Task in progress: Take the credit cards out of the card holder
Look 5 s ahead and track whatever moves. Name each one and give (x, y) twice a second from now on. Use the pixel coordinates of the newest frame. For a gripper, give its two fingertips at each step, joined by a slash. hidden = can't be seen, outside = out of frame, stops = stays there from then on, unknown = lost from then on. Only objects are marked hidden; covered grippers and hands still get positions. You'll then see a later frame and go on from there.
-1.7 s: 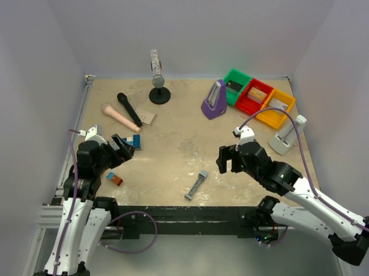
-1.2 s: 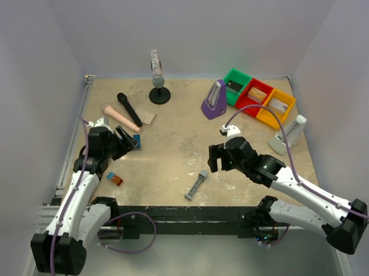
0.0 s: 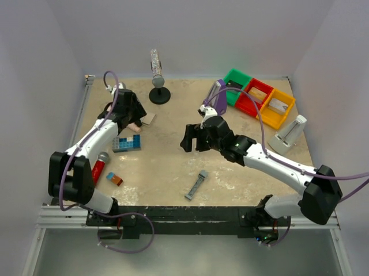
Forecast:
beige card holder: (145, 117) (145, 117) (145, 117) (145, 117) (146, 119) (154, 129) (157, 133) (158, 133) (158, 133) (160, 140) (163, 150)
robot's left gripper: (133, 117)/(143, 112) (138, 111)/(148, 106) (139, 112)/(149, 107) (140, 116)/(150, 112) (141, 118)/(149, 116) (149, 127)/(156, 126) (152, 130)/(163, 127) (147, 124)/(156, 121) (147, 123)/(153, 122) (149, 132)/(152, 132) (155, 148)/(157, 147)
robot's right gripper: (181, 144)/(198, 141) (191, 155)/(206, 151) (195, 160)/(210, 155) (196, 159)/(211, 154) (197, 159)/(212, 154) (198, 161)/(213, 156) (200, 162)/(216, 157) (201, 163)/(217, 158) (202, 167)/(218, 163) (202, 170)/(217, 166) (199, 172)/(214, 169)

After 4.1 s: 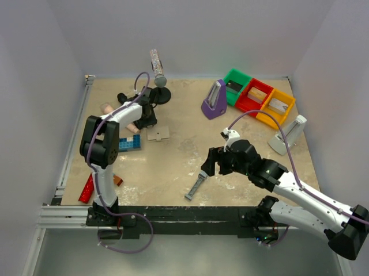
beige card holder: (158, 133) (161, 143) (163, 152) (166, 161) (167, 162) (173, 163) stops
robot's left gripper: (147, 126)/(152, 125) (150, 137)/(152, 136) (155, 151)/(157, 151) (152, 154)/(156, 152) (154, 154)/(157, 153) (159, 163)/(161, 163) (162, 170)/(165, 170) (146, 171)/(163, 165) (152, 167)/(165, 163) (156, 166)/(167, 163) (150, 163)/(166, 158)
robot's right gripper: (202, 167)/(217, 163) (203, 171)/(218, 167) (195, 171)/(205, 169) (179, 174)/(181, 173) (175, 175)/(177, 174) (182, 165)/(185, 165) (179, 160)/(183, 160) (182, 162)/(197, 159) (182, 165)/(196, 162) (183, 162)/(200, 155) (182, 156)/(200, 147)

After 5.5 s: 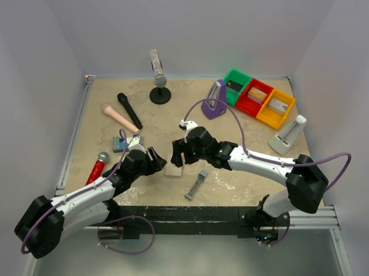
robot's left gripper: (156, 164)/(165, 161) (159, 167)/(166, 165) (160, 168)/(166, 167) stops
robot's right gripper: (173, 160)/(185, 155) (179, 161)/(186, 160) (180, 157)/(185, 157) (178, 156)/(183, 156) (178, 156)/(184, 157) (178, 159)/(183, 159) (176, 159)/(182, 159) (177, 158)/(183, 158) (176, 158)/(181, 158) (177, 158)/(179, 158) (178, 159)/(178, 159)

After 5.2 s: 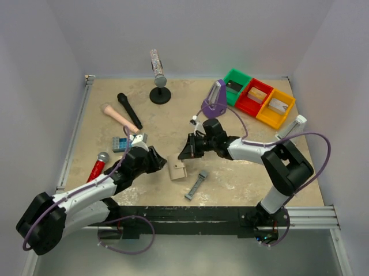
beige card holder: (177, 167) (181, 167) (185, 171) (184, 171) (183, 170) (183, 172) (180, 169) (178, 163) (178, 166) stops
robot's left gripper: (160, 162)/(165, 160) (155, 162)/(166, 160) (166, 148)/(169, 155) (171, 155)/(174, 162) (176, 161)/(177, 166) (178, 164)/(178, 166) (176, 163)/(176, 163) (173, 158)/(173, 158) stops
robot's right gripper: (179, 158)/(179, 158) (184, 158)/(184, 158) (188, 163)/(188, 163) (188, 163)/(188, 163) (187, 162)/(187, 162) (186, 163)/(186, 163) (193, 162)/(200, 158) (189, 164)/(199, 157) (179, 163)/(190, 154) (177, 166)/(187, 158) (178, 165)/(183, 160)

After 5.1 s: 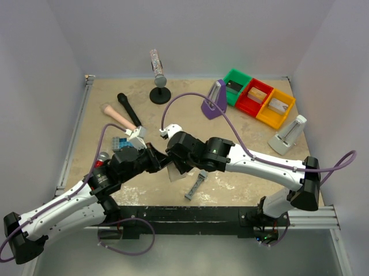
beige card holder: (177, 167) (176, 166) (176, 167) (174, 168) (177, 172) (180, 175) (180, 178) (179, 180) (179, 180) (184, 177) (184, 173)
robot's left gripper: (172, 158)/(172, 158) (171, 158)/(171, 158) (170, 158)/(171, 158) (166, 156)/(167, 156) (169, 161)/(169, 161) (175, 167)/(175, 167) (174, 171)/(174, 171) (175, 172)/(174, 172) (175, 168)/(174, 171) (173, 158)/(174, 169) (177, 164)/(177, 174)
robot's right gripper: (178, 164)/(182, 161) (183, 161)/(183, 161) (187, 160)/(187, 160) (197, 156)/(198, 156) (192, 163)/(205, 151) (189, 168)/(195, 160) (190, 170)/(194, 165) (185, 173)/(189, 168) (184, 174)/(184, 174) (188, 171)/(188, 171) (192, 167)/(192, 167)

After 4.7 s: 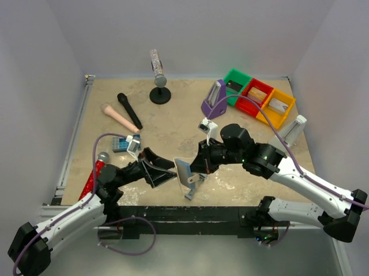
beige card holder: (185, 174) (184, 172) (182, 172) (181, 172) (181, 172) (181, 172) (181, 170) stops
robot's left gripper: (176, 163)/(176, 173) (178, 166)/(180, 174) (178, 167)/(180, 173) (175, 169)/(176, 172) (174, 168)/(175, 173) (173, 170)/(174, 171) (174, 168)/(174, 168) (172, 164)/(172, 164) stops
robot's right gripper: (189, 168)/(189, 168) (192, 167)/(192, 167) (190, 168)/(190, 168) (190, 167)/(190, 167) (189, 167)/(189, 167) (189, 167)/(189, 167) (188, 168)/(191, 167) (183, 168)/(193, 164) (182, 167)/(191, 163) (188, 166)/(188, 166) (188, 167)/(188, 167)

